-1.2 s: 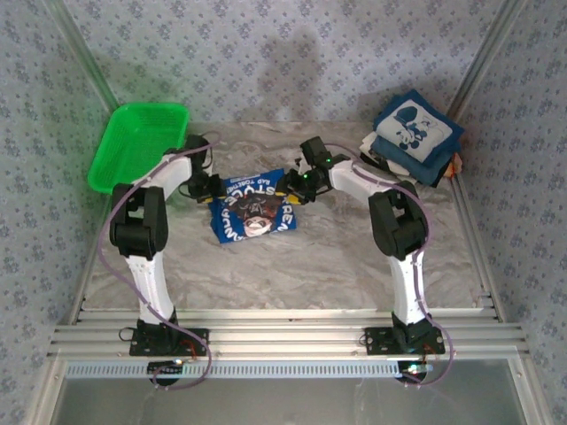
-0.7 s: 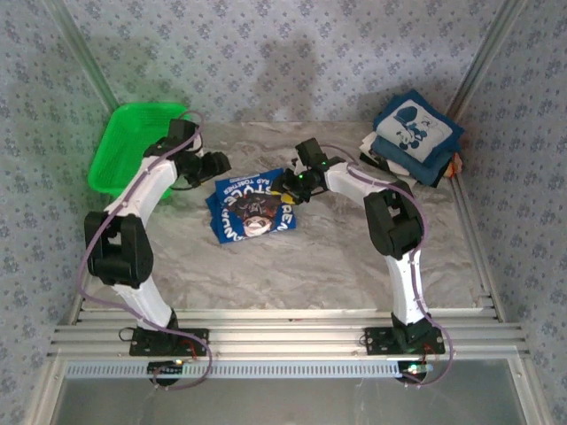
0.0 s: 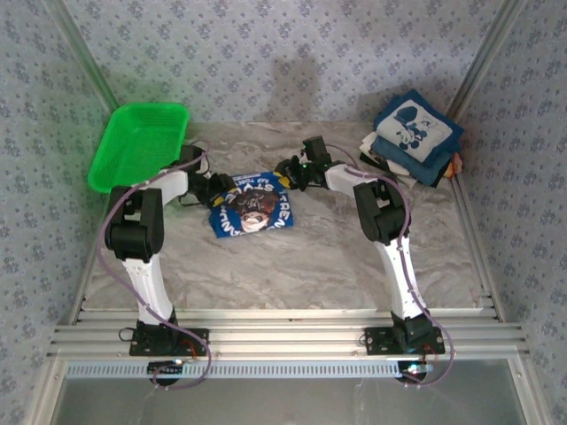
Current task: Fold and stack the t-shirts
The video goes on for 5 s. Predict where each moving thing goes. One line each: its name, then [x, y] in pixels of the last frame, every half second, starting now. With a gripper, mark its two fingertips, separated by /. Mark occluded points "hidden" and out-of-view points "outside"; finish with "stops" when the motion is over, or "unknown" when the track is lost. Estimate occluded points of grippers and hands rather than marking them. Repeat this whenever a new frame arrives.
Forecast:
blue folded t-shirt with white lettering: [251, 205] [251, 204] [251, 204] [253, 204] [256, 204] [266, 200] [297, 175] [333, 144] [364, 124] [390, 120] [408, 121]
robot's left gripper: [224, 199]/[234, 190] [199, 174]/[212, 162] [207, 200]/[220, 189] [224, 198]/[236, 188] [214, 198]/[227, 186] [182, 167]/[197, 154] [185, 195]/[200, 183] [193, 197]/[210, 185] stops
robot's right gripper: [275, 173]/[280, 180] [280, 163]/[293, 173] [280, 194]/[298, 200] [270, 194]/[287, 199] [276, 200]/[288, 202] [288, 195]/[289, 195] [314, 158]/[315, 158] [352, 126]/[353, 125] [368, 101]/[369, 101] [412, 81]/[413, 82] [436, 118]/[437, 119]

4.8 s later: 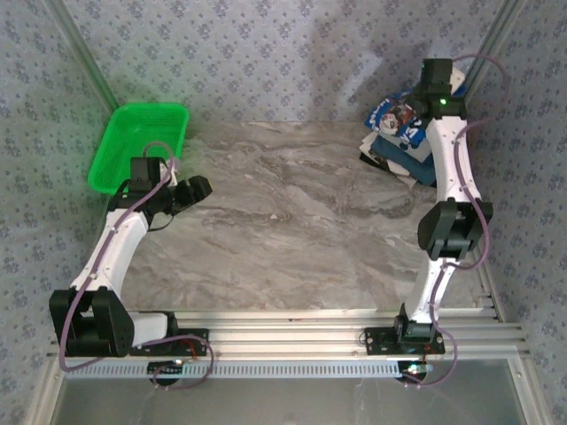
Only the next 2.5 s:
blue folded t-shirt with white lettering: [405, 118] [413, 127] [417, 136] stops
robot's left gripper: [191, 199]/[209, 189] [190, 203]/[209, 192] [188, 199]/[207, 189] [164, 193]/[188, 182] [150, 233]/[180, 223] [161, 212]/[190, 207]
robot's right gripper: [427, 102]/[428, 102] [447, 127]/[448, 129] [447, 132]/[465, 157] [410, 177]/[439, 195] [388, 230]/[418, 238] [382, 206]/[411, 210]

